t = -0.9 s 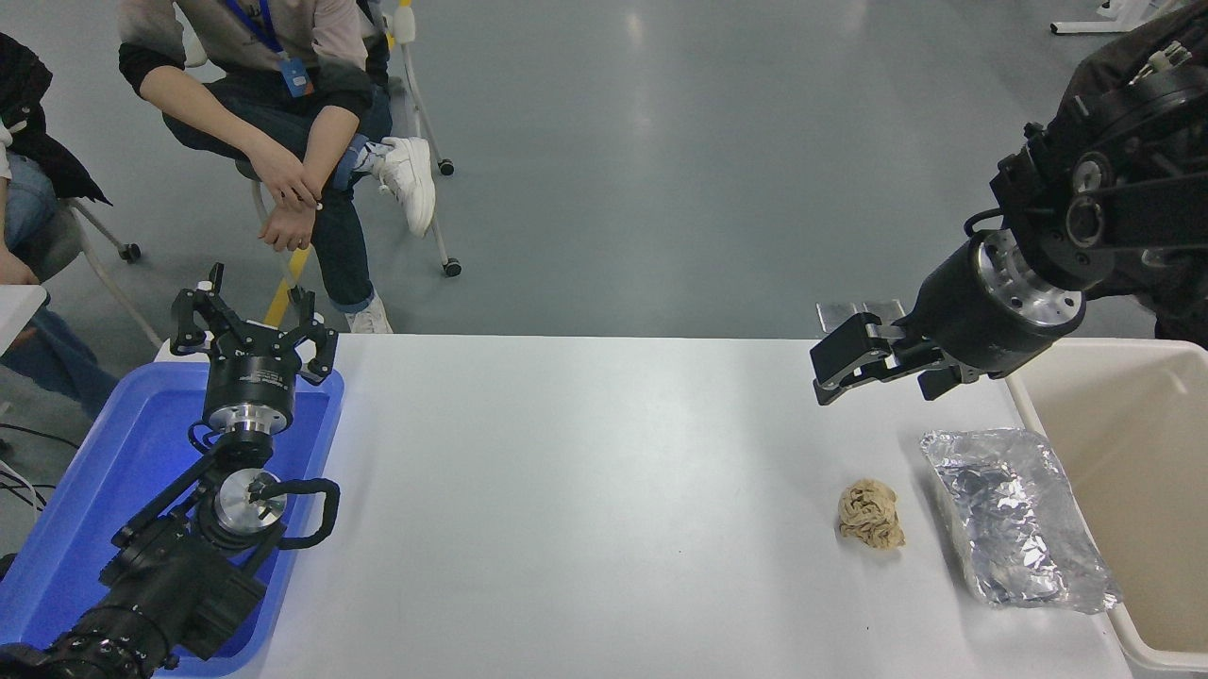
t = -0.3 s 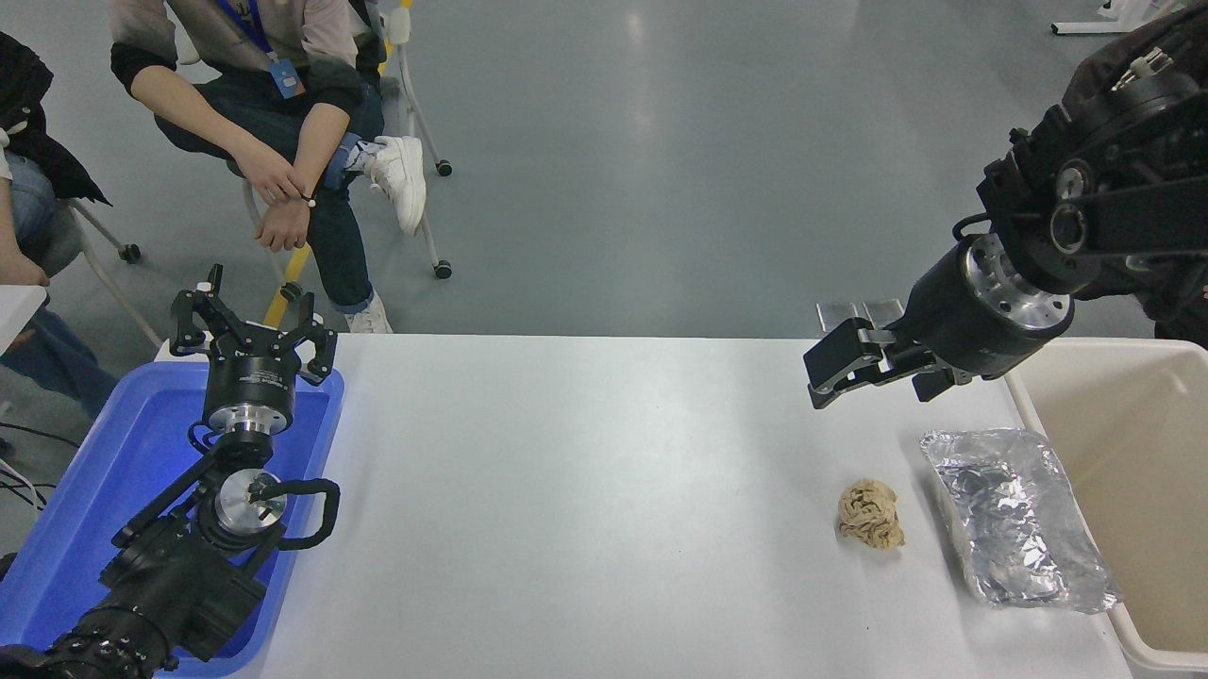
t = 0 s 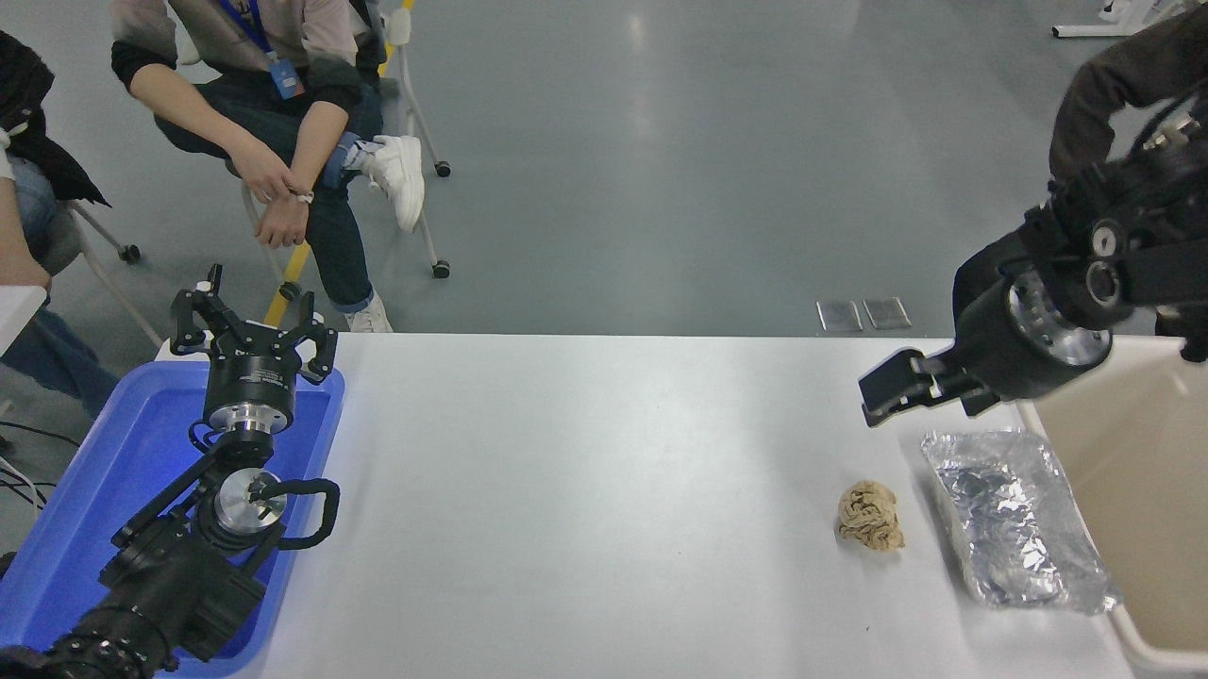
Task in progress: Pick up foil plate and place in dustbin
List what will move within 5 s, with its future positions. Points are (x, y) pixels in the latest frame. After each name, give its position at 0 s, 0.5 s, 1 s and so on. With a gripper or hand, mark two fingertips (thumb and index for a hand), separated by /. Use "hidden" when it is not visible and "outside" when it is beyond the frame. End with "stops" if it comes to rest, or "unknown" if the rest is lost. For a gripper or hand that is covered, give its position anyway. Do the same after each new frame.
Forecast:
silver foil plate: (1015, 519) (1015, 519) (1015, 519) (1015, 519) (1015, 519) (1038, 485) (1077, 410) (1127, 325) (1176, 334) (1204, 397) (1181, 478)
left onlooker's right hand: (264, 223)/(255, 238) (266, 223)/(257, 238) (266, 219)/(258, 234) (266, 217)/(257, 232) (266, 217)/(257, 232) (269, 221)/(261, 236) (270, 224)/(263, 240) (267, 223)/(259, 238) (275, 223)/(268, 239) (287, 226)/(282, 243) (276, 223)/(269, 240)
robot's right gripper: (862, 416)/(954, 407) (1015, 458)/(1100, 446) (1037, 514)/(1119, 518) (1043, 514)/(1115, 519) (1059, 515)/(1059, 515) (1059, 506)/(1059, 506) (1132, 381)/(1132, 381) outside outside outside outside

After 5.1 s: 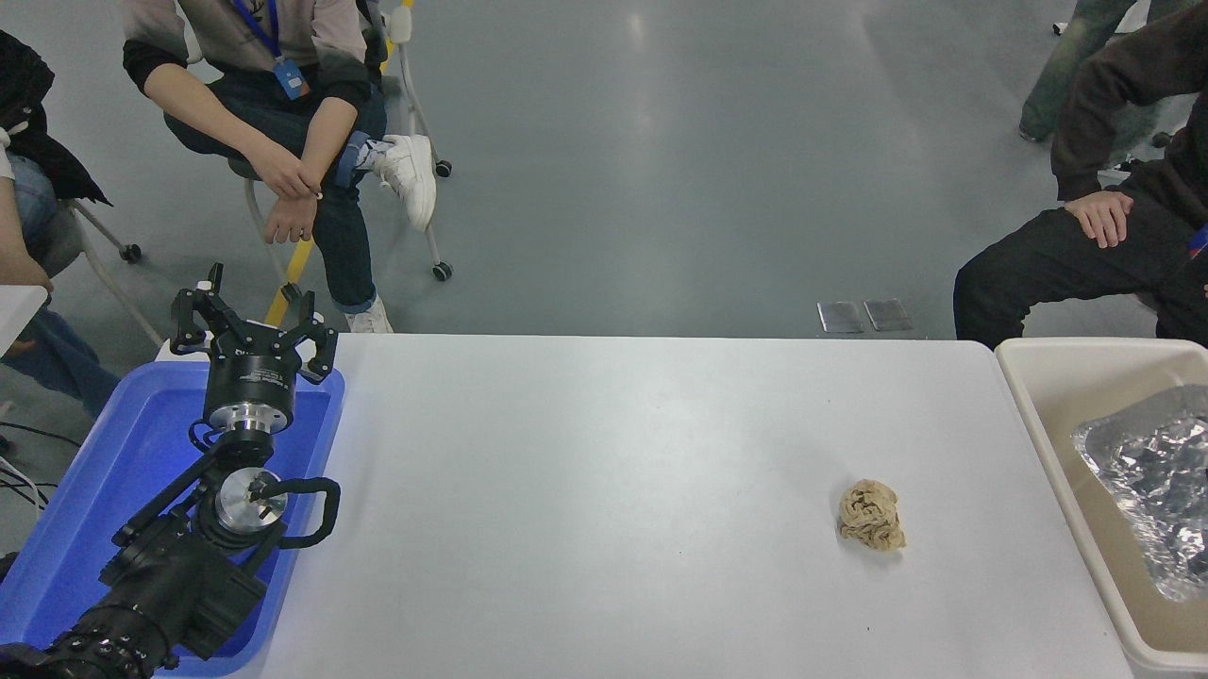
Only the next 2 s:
left onlooker's right hand: (272, 223)/(264, 240) (279, 223)/(274, 240) (292, 226)/(289, 243) (297, 233)/(294, 250) (298, 236)/(294, 253)
robot's right gripper: outside (1160, 456)/outside (1036, 416)/(1125, 401) (872, 413)/(971, 409) (748, 392)/(858, 391)

